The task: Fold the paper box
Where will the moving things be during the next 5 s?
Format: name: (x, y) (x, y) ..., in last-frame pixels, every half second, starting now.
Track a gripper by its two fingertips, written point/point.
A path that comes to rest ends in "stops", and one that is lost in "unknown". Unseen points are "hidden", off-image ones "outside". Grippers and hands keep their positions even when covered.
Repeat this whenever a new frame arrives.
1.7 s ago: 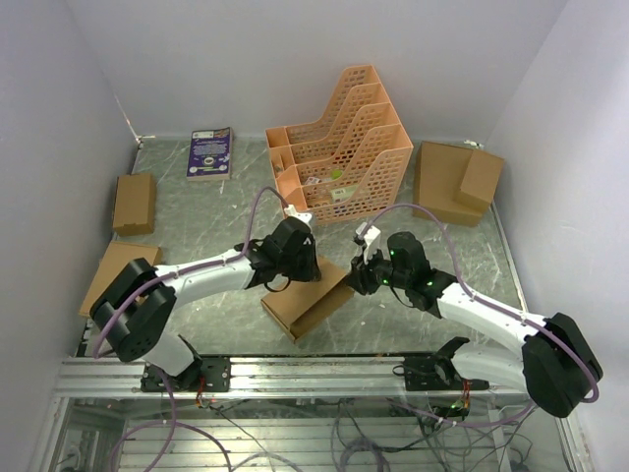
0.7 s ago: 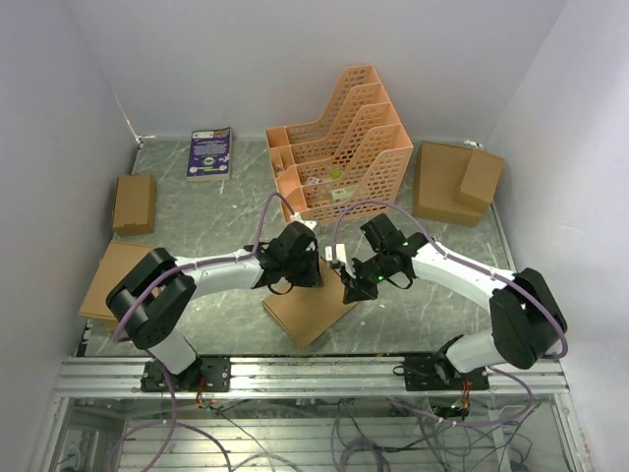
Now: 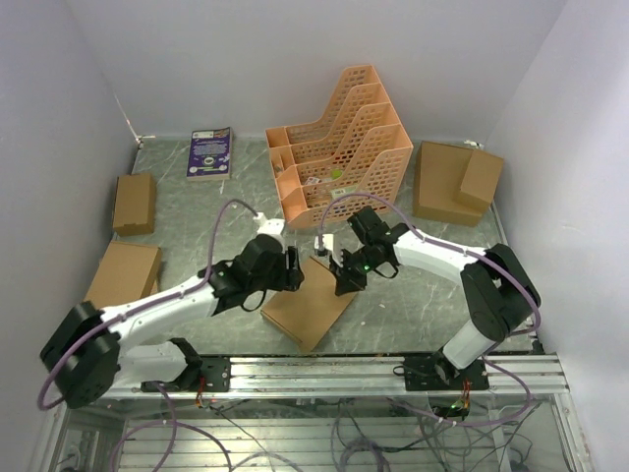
brown cardboard box: (309, 303) (311, 303) (313, 303) (312, 304) (308, 303) (304, 300) (306, 296) (313, 289) (318, 283) stops
robot's left gripper: (282, 273)/(302, 275) (294, 293)/(294, 293) (301, 321)/(301, 321) (304, 311)/(304, 311) (297, 290)/(301, 290) (279, 276)/(288, 275) (270, 276)/(281, 274) (257, 294)/(275, 286) (259, 301)/(277, 288) (261, 300)/(279, 287) (263, 297)/(280, 285)
robot's right gripper: (336, 294)/(336, 292) (334, 291)/(334, 289) (333, 291)/(333, 290) (342, 295)/(334, 270) (349, 317)/(336, 298) (341, 300)/(336, 292) (339, 295)/(336, 291) (342, 288)/(341, 285) (352, 296)/(344, 280) (349, 256)/(351, 239) (345, 261)/(350, 256)

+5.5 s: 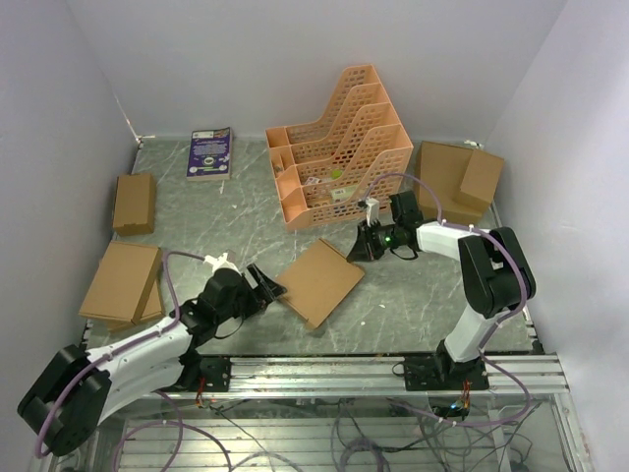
brown cardboard box: (320, 282) (321, 281) (321, 278) (321, 275) (316, 276) (312, 274) (313, 271) (314, 268) (317, 264) (311, 240) (326, 260)
robot's left gripper: (266, 300)/(284, 288) (278, 299)/(295, 287) (290, 292)/(300, 284) (292, 282)/(297, 276) (291, 284)/(294, 275) (289, 283)/(291, 273) (288, 281)/(290, 270) (288, 278)/(289, 268) (289, 279)/(291, 262) (276, 264)/(283, 241) (262, 243)/(283, 240)
robot's right gripper: (348, 259)/(350, 258) (350, 258)/(351, 257) (351, 257)/(352, 257) (360, 241)/(370, 230) (357, 289)/(352, 250) (336, 310)/(327, 276) (329, 283)/(328, 268) (327, 287)/(326, 264) (326, 277)/(326, 266) (333, 257)/(335, 245) (338, 251)/(340, 244)

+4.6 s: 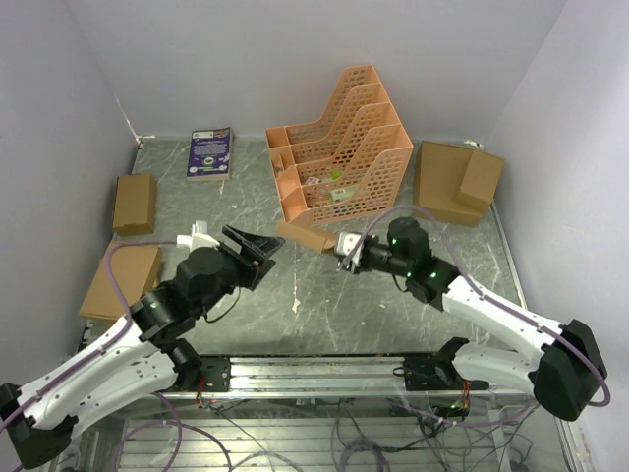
brown cardboard box: (310, 237) (328, 263) (331, 272) (332, 279) stops
robot's left gripper: (273, 259)/(281, 238) (262, 245)/(284, 243) (272, 253)/(294, 254) (288, 263)/(311, 265) (308, 262)/(325, 265) (320, 264)/(331, 268) (310, 257)/(321, 262) (308, 255)/(318, 261) (310, 267)/(319, 272) (315, 278)/(323, 283) (314, 280)/(321, 285)
robot's right gripper: (334, 252)/(337, 240) (339, 260)/(341, 255) (346, 263)/(348, 265) (341, 269)/(346, 277) (342, 267)/(355, 279) (370, 263)/(385, 267) (386, 278)/(382, 241) (361, 323)/(356, 314) (357, 331)/(353, 324) (356, 331)/(353, 325) (353, 324)/(353, 322)

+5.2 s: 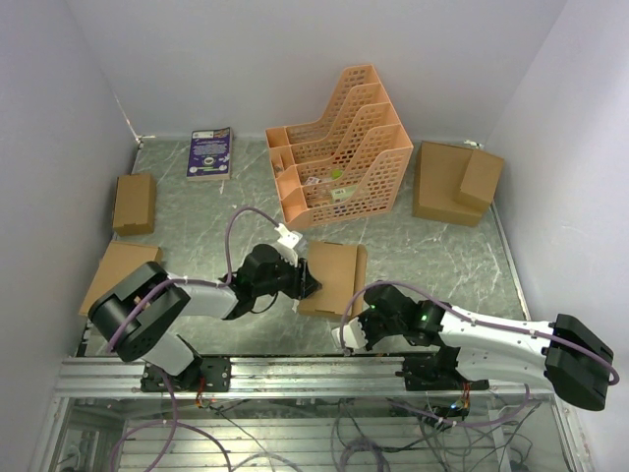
robot's left gripper: (314, 281)/(321, 286) (317, 278)/(323, 282) (316, 275)/(323, 280) (317, 273)/(324, 278) (319, 273)/(325, 277) (320, 271)/(326, 276) (317, 271)/(326, 277) (301, 276)/(302, 276) (303, 316)/(303, 316) (308, 311)/(308, 311) (296, 303)/(296, 303)
robot's right gripper: (354, 324)/(353, 322) (356, 320)/(355, 319) (357, 312)/(357, 310) (360, 308)/(360, 307) (358, 307)/(358, 306) (355, 306)/(355, 305) (364, 310)/(363, 301) (366, 234)/(367, 233) (360, 224)/(361, 223) (353, 232)/(353, 231) (355, 247)/(355, 246)

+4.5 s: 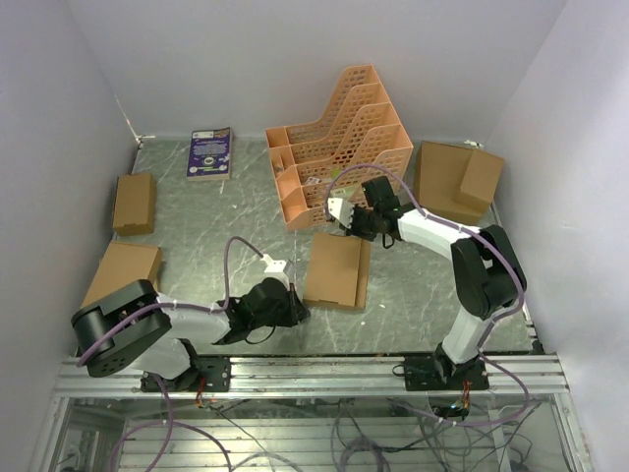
brown cardboard box: (337, 271) (337, 281) (337, 290) stops
robot's left gripper: (309, 311)/(309, 311) (297, 304)/(297, 304) (287, 289)/(287, 289) (306, 258)/(306, 258) (320, 243)/(320, 243) (309, 267)/(313, 270) (340, 333)/(344, 347) (346, 332)/(350, 342) stops
robot's right gripper: (353, 232)/(353, 230) (354, 246)/(354, 245) (371, 282)/(371, 281) (374, 306)/(374, 305) (365, 317)/(364, 315) (368, 295)/(366, 284) (362, 272)/(370, 257) (359, 272)/(368, 262) (358, 275)/(366, 267) (358, 278)/(365, 271) (357, 280)/(364, 273)

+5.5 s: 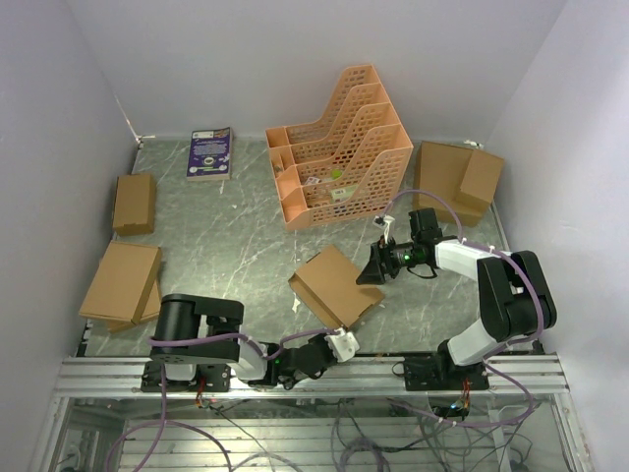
brown cardboard box: (336, 290) (336, 290) (336, 290) (336, 289) (335, 286) (332, 285) (330, 281) (328, 280) (326, 282) stops
robot's left gripper: (347, 333)/(349, 336) (347, 333)/(347, 333) (347, 332)/(347, 332) (346, 328)/(346, 328) (344, 326)/(344, 326) (346, 322)/(346, 322) (342, 317)/(344, 319) (334, 315)/(340, 320) (327, 318)/(333, 322) (292, 315)/(311, 317) (289, 318)/(309, 310)

